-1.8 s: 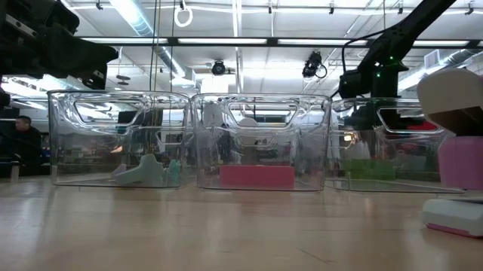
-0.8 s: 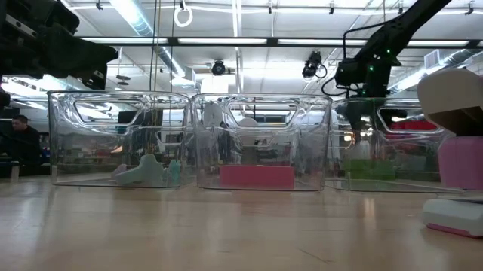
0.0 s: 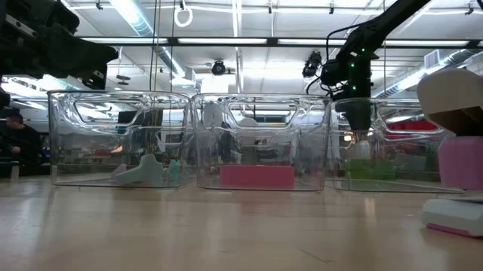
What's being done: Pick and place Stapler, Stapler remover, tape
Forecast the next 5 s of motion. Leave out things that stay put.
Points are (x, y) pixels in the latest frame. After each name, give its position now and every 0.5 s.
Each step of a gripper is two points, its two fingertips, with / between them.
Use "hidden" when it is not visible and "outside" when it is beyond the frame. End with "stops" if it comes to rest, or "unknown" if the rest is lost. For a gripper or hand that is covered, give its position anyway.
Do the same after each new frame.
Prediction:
robot's right gripper: (355, 138)/(363, 135) (359, 153)/(362, 151) (362, 162)/(364, 160) (363, 163)/(364, 161) (362, 159)/(364, 156) (360, 165)/(362, 161) (365, 169)/(366, 165) (367, 168)/(368, 165) (367, 168)/(368, 165) (368, 167)/(368, 166) (366, 161)/(366, 160)

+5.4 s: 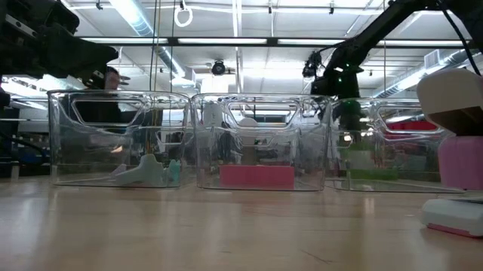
green tape roll: (352, 144) (342, 127) (329, 110) (307, 89) (288, 73) (284, 58) (283, 44) (278, 53) (271, 79) (263, 105) (263, 134)
robot's right gripper: (357, 148)/(358, 147) (344, 128)/(345, 127) (329, 114)/(331, 114) (308, 99)/(309, 101) (287, 87)/(288, 89) (277, 74)/(277, 77) (276, 68)/(275, 71) (278, 56)/(277, 60) (269, 87)/(268, 90) (261, 118)/(260, 120) (263, 144)/(262, 144)

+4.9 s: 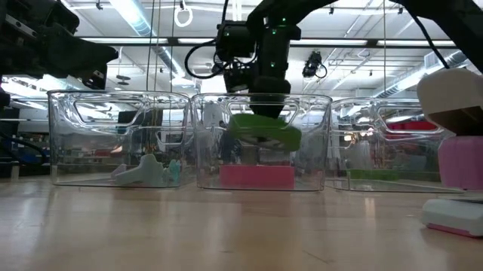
green tape roll: (264, 132) (260, 140) (260, 142) (257, 153) (256, 157) stops
robot's right gripper: (263, 141)/(262, 141) (259, 147)/(258, 146) (260, 147)/(259, 146) (260, 146)/(259, 146) (257, 109)/(257, 112) (261, 91)/(262, 95) (262, 92)/(263, 95) (264, 82)/(265, 83) (275, 75)/(276, 75) (293, 76)/(293, 76) (316, 87)/(316, 87)

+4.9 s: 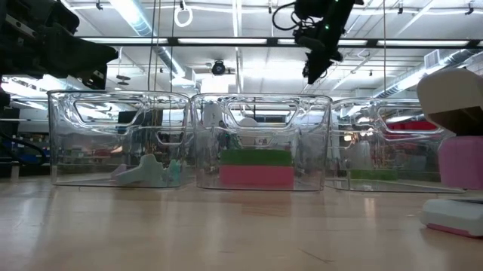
robot's right gripper: (309, 84)/(309, 84) (347, 103)/(347, 103) (358, 116)/(358, 116) (359, 133)/(359, 133) (351, 139)/(355, 139) (344, 143)/(359, 144) (343, 154)/(362, 155) (345, 167)/(362, 167) (349, 178)/(365, 177) (351, 178)/(363, 178) (354, 178)/(361, 178)

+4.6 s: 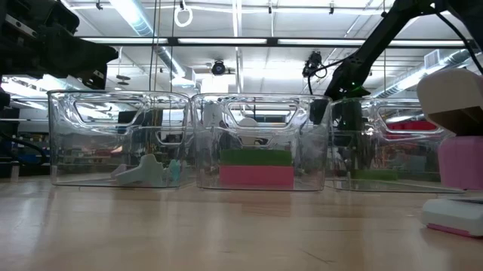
green tape roll: (373, 175) (375, 175) (377, 174) (369, 159) (354, 136) (342, 121) (332, 114) (321, 104) (304, 77) (298, 55) (284, 49)
robot's right gripper: (352, 178)/(362, 178) (353, 178)/(361, 178) (355, 178)/(362, 177) (351, 163)/(358, 163) (337, 136)/(344, 137) (323, 114)/(328, 115) (318, 108)/(321, 110) (312, 101)/(314, 104) (297, 72)/(299, 75) (301, 47)/(300, 52) (302, 36)/(296, 40)

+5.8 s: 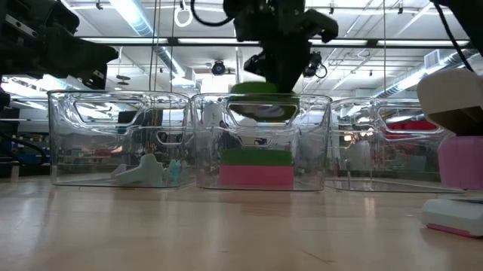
green tape roll: (263, 102) (259, 126) (258, 132) (260, 135) (261, 143) stops
robot's right gripper: (286, 99)/(279, 101) (281, 127)/(275, 129) (277, 132)/(272, 134) (278, 132)/(271, 135) (280, 128)/(269, 133) (277, 78)/(265, 86) (281, 43)/(268, 56) (271, 1)/(255, 22) outside outside outside/(420, 54)

